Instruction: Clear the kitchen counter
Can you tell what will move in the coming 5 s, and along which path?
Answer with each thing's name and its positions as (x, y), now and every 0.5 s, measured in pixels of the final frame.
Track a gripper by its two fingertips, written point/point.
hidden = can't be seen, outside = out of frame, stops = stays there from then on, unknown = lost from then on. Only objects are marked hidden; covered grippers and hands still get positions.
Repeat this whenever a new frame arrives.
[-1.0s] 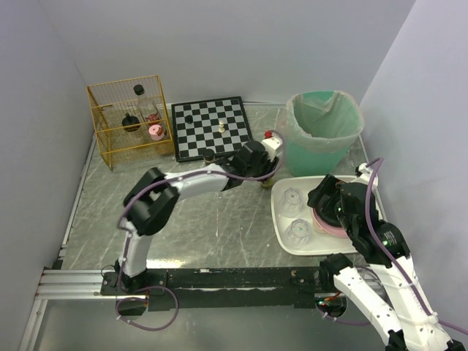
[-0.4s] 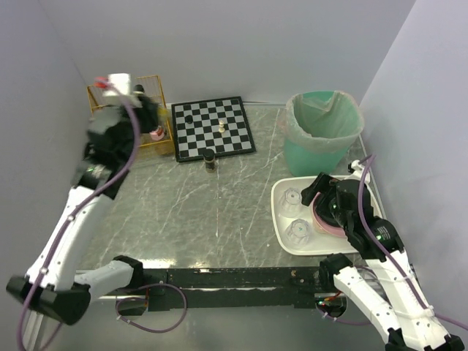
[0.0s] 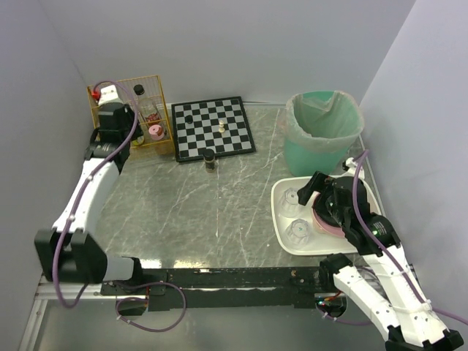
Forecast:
robot's left gripper: (124, 128)/(135, 124) (128, 121)/(138, 117) (129, 126)/(139, 123) (133, 139)/(142, 136) (127, 142)/(148, 133) (114, 127)/(137, 113) (191, 155)/(214, 153) (200, 152)/(221, 151) (205, 156)/(218, 155) (200, 152)/(210, 152) (105, 132)/(115, 125)
robot's right gripper: (299, 191)/(323, 201) (299, 192)/(324, 201) (298, 192)/(323, 201) (297, 192)/(322, 201) (297, 193)/(321, 202) (295, 195)/(319, 204) (294, 195)/(318, 204) (294, 195)/(318, 204) (295, 195)/(318, 204) (295, 195)/(319, 204) (290, 198)/(314, 206)

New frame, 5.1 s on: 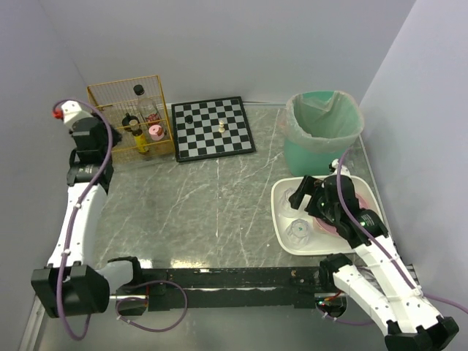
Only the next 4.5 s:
robot's left gripper: (101, 133)/(111, 126) (94, 130)/(103, 123) (101, 131)/(110, 125) (114, 141)/(123, 136) (113, 143)/(122, 138) (111, 144)/(125, 137) (105, 141)/(123, 131) (89, 120)/(112, 103) (116, 157)/(137, 142) (121, 177)/(143, 166)
robot's right gripper: (290, 198)/(314, 206) (290, 199)/(314, 206) (287, 198)/(311, 205) (287, 198)/(311, 205) (287, 197)/(311, 204) (287, 197)/(310, 205) (287, 197)/(310, 204) (287, 195)/(311, 202) (288, 189)/(311, 196) (290, 191)/(312, 198)

